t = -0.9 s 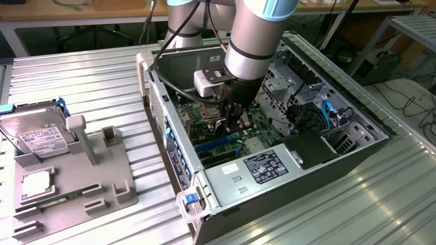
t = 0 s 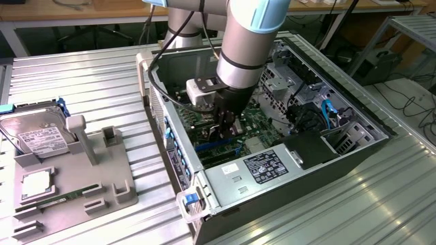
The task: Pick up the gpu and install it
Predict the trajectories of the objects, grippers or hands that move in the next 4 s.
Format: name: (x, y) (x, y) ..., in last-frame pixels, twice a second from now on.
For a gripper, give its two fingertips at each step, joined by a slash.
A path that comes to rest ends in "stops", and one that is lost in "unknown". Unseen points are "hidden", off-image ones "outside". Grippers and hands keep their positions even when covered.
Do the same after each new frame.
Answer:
gripper: (218, 132)/(221, 138) (216, 135)/(219, 141) (214, 138)/(217, 145) (216, 131)/(220, 139) (217, 124)/(222, 133) (218, 122)/(222, 130) (220, 125)/(220, 126) stops

